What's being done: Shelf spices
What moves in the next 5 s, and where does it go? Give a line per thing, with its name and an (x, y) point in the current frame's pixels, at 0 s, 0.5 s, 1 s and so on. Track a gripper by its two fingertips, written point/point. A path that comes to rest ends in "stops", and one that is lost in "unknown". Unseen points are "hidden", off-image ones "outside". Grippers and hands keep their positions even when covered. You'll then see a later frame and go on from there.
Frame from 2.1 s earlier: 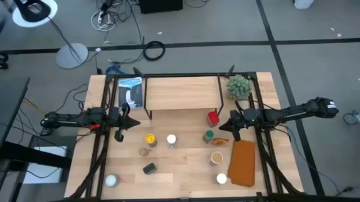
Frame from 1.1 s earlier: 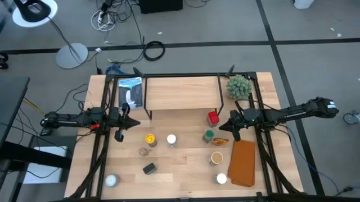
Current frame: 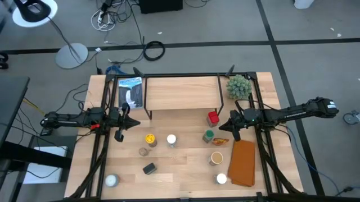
robot's right gripper: (219, 128)/(219, 128) (219, 128)/(219, 128) (219, 128)/(219, 128) (219, 128)/(219, 128) (219, 128)/(219, 128) (219, 128)/(219, 128) (219, 128)/(219, 128) (219, 128)/(219, 128) (219, 128)/(219, 128) (221, 126)/(221, 126) (234, 121)/(234, 121)

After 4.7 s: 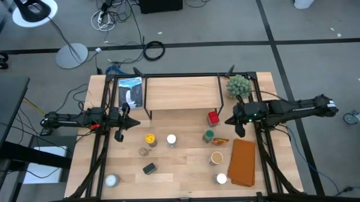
orange spice packet: (220, 141) (220, 141) (220, 141) (220, 141) (219, 142) (218, 142) (216, 132) (213, 109) (209, 86) (211, 76) (212, 79)
robot's right gripper: (225, 122)/(225, 122) (235, 126)/(235, 126) (232, 136)/(232, 135) (227, 143)/(227, 137) (222, 143)/(222, 137) (220, 140)/(220, 140) (216, 125)/(216, 125) (206, 95)/(206, 95) (205, 75)/(205, 75) (212, 68)/(212, 68) (213, 73)/(213, 73)

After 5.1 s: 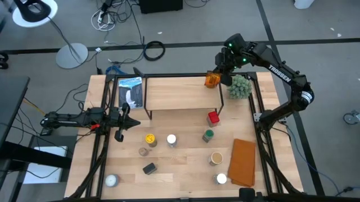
robot's right gripper: (213, 73)/(213, 73) (212, 73)/(212, 72) (214, 71)/(215, 68) (237, 91)/(238, 88) (248, 105)/(248, 103) (237, 120)/(237, 120) (222, 127)/(222, 127) (213, 135)/(213, 135) (203, 140)/(203, 139) (204, 136)/(202, 132) (212, 139)/(204, 128)

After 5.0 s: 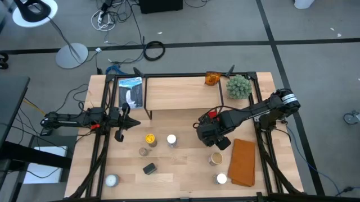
green-lidded spice jar: hidden hidden hidden hidden (209, 117) (211, 99) (213, 91) stops
robot's right gripper: (212, 139)/(204, 128) (212, 140)/(204, 131) (210, 139)/(205, 133) (210, 137)/(205, 131) (209, 122)/(205, 114) (213, 96)/(210, 88) (214, 90)/(214, 83) (215, 94)/(214, 86) (214, 91)/(213, 81) (216, 88)/(216, 77) (229, 96)/(229, 90)

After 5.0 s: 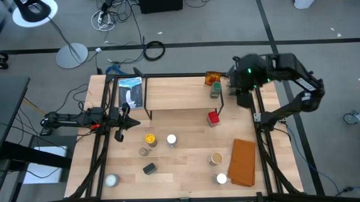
robot's right gripper: (229, 96)/(229, 90) (240, 118)/(240, 118) (229, 139)/(229, 139) (227, 142)/(227, 142) (225, 147)/(225, 147) (225, 143)/(225, 143) (221, 136)/(221, 136) (214, 129)/(219, 128) (207, 123)/(217, 119) (208, 120)/(219, 116) (210, 121)/(220, 118)

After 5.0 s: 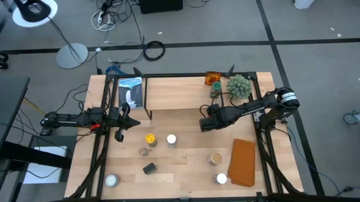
red-lidded spice jar: hidden hidden (206, 125) (197, 130) (189, 113) (190, 91) (189, 85) (190, 82) (190, 81) (192, 82) (194, 80)
robot's right gripper: (210, 121)/(220, 118) (210, 121)/(218, 118) (209, 126)/(216, 122) (199, 134)/(205, 128) (191, 117)/(196, 109) (193, 93)/(195, 85) (192, 88)/(192, 79) (193, 84)/(193, 75) (194, 85)/(194, 76) (193, 84)/(193, 75) (193, 81)/(194, 69)

